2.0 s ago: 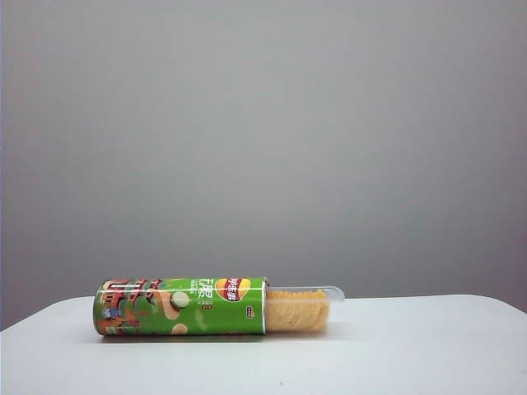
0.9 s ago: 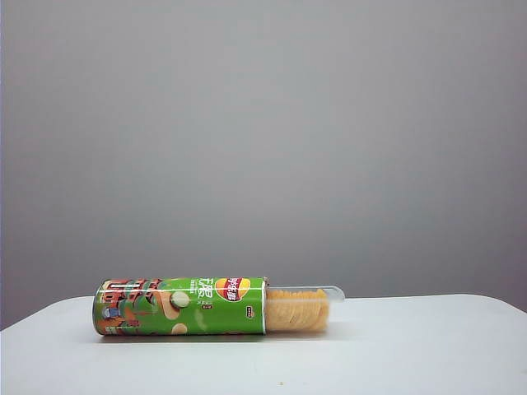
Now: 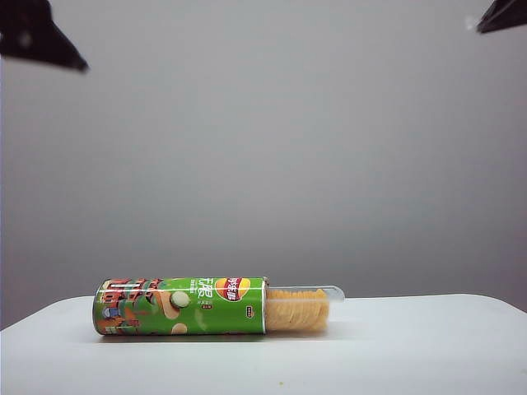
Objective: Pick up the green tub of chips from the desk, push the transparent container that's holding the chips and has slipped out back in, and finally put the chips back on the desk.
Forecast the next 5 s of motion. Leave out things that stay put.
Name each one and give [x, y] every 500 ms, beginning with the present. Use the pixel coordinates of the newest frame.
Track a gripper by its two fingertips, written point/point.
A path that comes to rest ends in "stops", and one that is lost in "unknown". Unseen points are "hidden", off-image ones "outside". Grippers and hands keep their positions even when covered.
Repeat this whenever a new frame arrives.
green tub of chips: [179, 306] [179, 306] [179, 306] [180, 306] [182, 303] [181, 304] [180, 307] [182, 295] [190, 257] [216, 224] [223, 218]
transparent container of chips: [260, 309] [260, 309] [260, 309] [260, 309] [260, 307] [260, 308] [259, 307] [260, 295] [268, 259] [303, 223] [310, 216]
robot's left gripper: [74, 56]/[84, 71] [122, 153]/[121, 169] [126, 221]/[117, 240] [146, 268]/[134, 290] [168, 287]/[158, 316] [174, 287]/[164, 315] [168, 309]/[160, 329] [166, 308]/[159, 325] [180, 256]/[174, 271] [204, 226]/[198, 240] [212, 223]/[207, 238]
robot's right gripper: [481, 34]/[481, 34] [430, 107]/[430, 107] [405, 162]/[405, 162] [405, 195]/[405, 196] [407, 199]/[407, 199] [410, 217]/[412, 220] [410, 217]/[412, 220] [408, 215]/[414, 222] [416, 198]/[425, 212] [402, 156]/[407, 179] [393, 179]/[399, 202]

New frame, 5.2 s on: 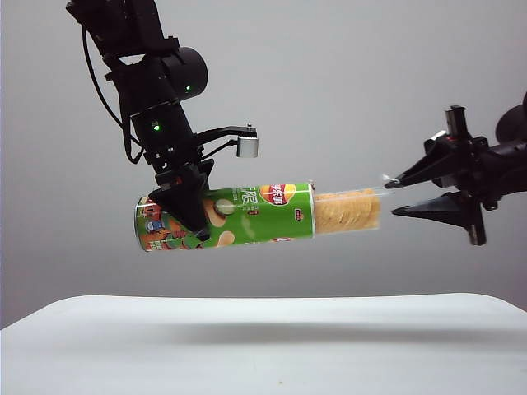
green tub of chips: [225, 217] [223, 219] [225, 222] [230, 223] [257, 210] [290, 190] [276, 196] [243, 218] [213, 263] [184, 310] [185, 316]
transparent container of chips: [311, 214] [310, 218] [299, 221] [292, 223] [295, 221] hidden hidden hidden hidden hidden hidden
robot's left gripper: [212, 222]/[208, 236] [211, 224]/[207, 238] [217, 225]/[213, 238] [233, 223]/[233, 237] [245, 220]/[248, 232] [284, 200]/[290, 211] [265, 204]/[269, 215] [230, 224]/[231, 236] [184, 273]/[183, 284] [169, 315]/[167, 330] [165, 312]/[170, 335]
robot's right gripper: [385, 189]/[391, 212] [377, 198]/[379, 204] [367, 200]/[367, 201] [349, 204]/[349, 205] [352, 188]/[352, 188] [342, 165]/[342, 166] [370, 148]/[371, 156] [383, 150]/[383, 151] [411, 137]/[411, 137] [411, 149]/[411, 149] [410, 149]/[410, 149]

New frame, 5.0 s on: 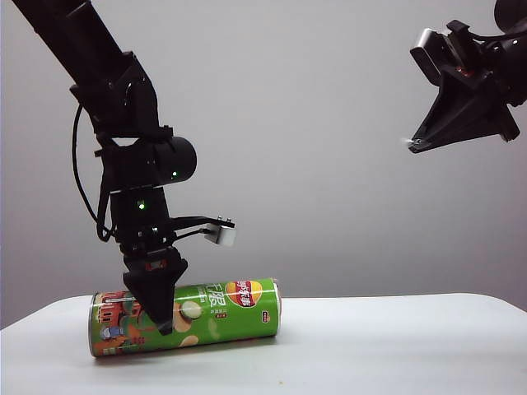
robot's left gripper: [164, 310]/[169, 334] [131, 225]/[138, 245] [68, 44]/[93, 54] outside/[10, 47] outside/[17, 45] outside/[36, 8] outside outside outside outside outside
robot's right gripper: [410, 149]/[410, 149] [416, 154]/[416, 154] [430, 26]/[430, 26] outside outside outside outside outside outside outside outside

